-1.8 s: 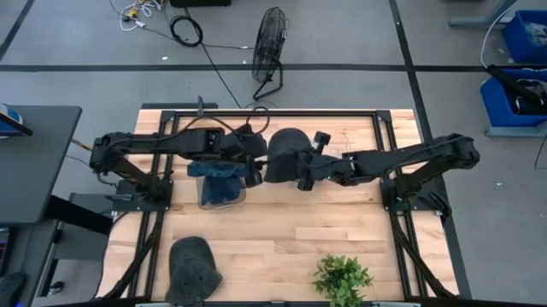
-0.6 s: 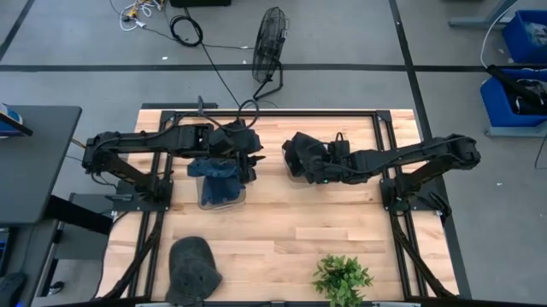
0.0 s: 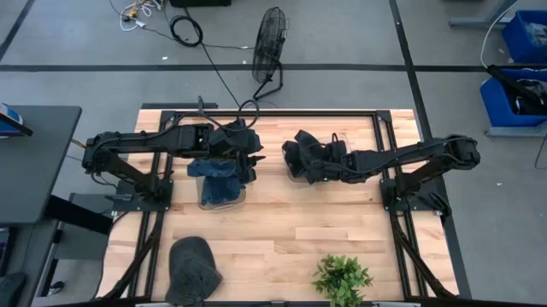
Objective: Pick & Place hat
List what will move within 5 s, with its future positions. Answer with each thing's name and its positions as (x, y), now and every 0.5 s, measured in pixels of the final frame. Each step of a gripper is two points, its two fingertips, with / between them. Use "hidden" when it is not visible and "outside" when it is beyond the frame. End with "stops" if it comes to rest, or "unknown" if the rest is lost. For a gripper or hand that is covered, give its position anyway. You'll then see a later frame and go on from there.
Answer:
dark grey cap: (192, 270) (192, 270) (192, 270) (192, 270) (192, 270) (192, 271) (192, 272) (202, 249) (224, 216) (249, 182) (268, 163)
robot's left gripper: (263, 148)/(264, 157) (256, 157)/(257, 166) (230, 221)/(226, 229) (213, 246)/(212, 255) (203, 263)/(203, 270) (198, 264)/(199, 276) (199, 265)/(199, 271) (204, 248)/(204, 248) (234, 217)/(234, 217) (258, 178)/(258, 179) (276, 161)/(276, 162)
robot's right gripper: (324, 157)/(329, 155) (308, 152)/(316, 147) (302, 156)/(309, 149) (302, 156)/(309, 149) (302, 156)/(309, 149) (301, 159)/(307, 152) (301, 159)/(307, 152) (289, 165)/(294, 158) (286, 176)/(289, 167) (287, 176)/(289, 166) (282, 168)/(284, 157)

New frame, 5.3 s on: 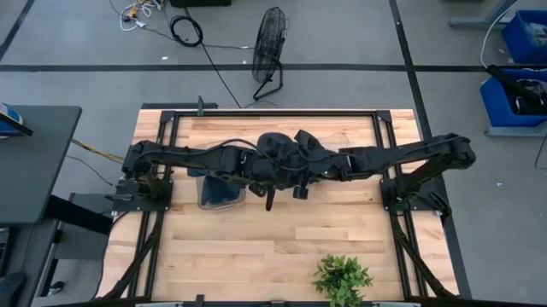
dark grey cap: (273, 164) (274, 171) (281, 171) (297, 164) (313, 157) (323, 152) (325, 153) (329, 156) stops
robot's left gripper: (281, 161)/(281, 162) (280, 163)/(280, 164) (280, 155)/(278, 162) (258, 127)/(260, 136) (245, 120)/(248, 129) stops
robot's right gripper: (281, 171)/(283, 161) (283, 165)/(284, 160) (287, 163)/(287, 163) (312, 136)/(312, 136) (327, 147)/(328, 147) (340, 157)/(341, 157) (345, 153)/(346, 153) (350, 157)/(351, 157) (347, 164)/(348, 164) (345, 169)/(350, 169) (349, 156)/(354, 157)

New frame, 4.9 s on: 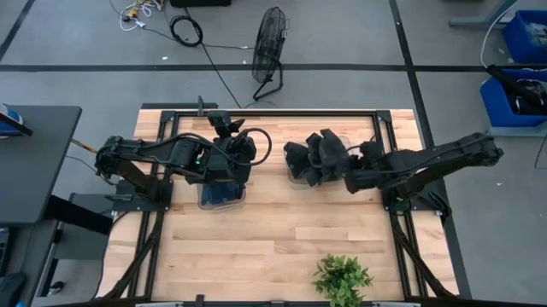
robot's left gripper: (243, 120)/(247, 129) (217, 123)/(223, 132) (182, 121)/(189, 130) (185, 139)/(191, 147) (183, 145)/(188, 152) (187, 159)/(190, 167) (197, 190)/(197, 199) (199, 198)/(196, 209) (204, 184)/(203, 194) stops
robot's right gripper: (347, 160)/(353, 161) (350, 147)/(355, 144) (363, 139)/(368, 135) (368, 139)/(373, 135) (352, 155)/(354, 148) (343, 164)/(344, 157) (341, 165)/(342, 158) (340, 166)/(341, 159) (340, 163)/(341, 157) (339, 164)/(340, 157) (337, 167)/(338, 160)

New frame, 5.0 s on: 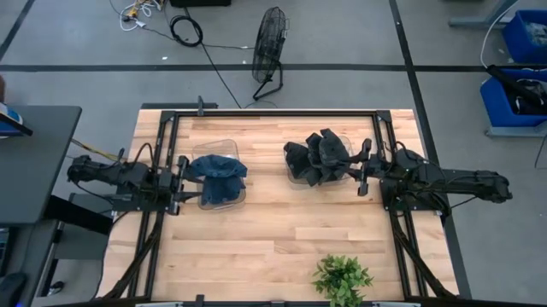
robot's right gripper: (337, 167)/(338, 160) (335, 174)/(335, 167) (335, 177)/(335, 171) stops

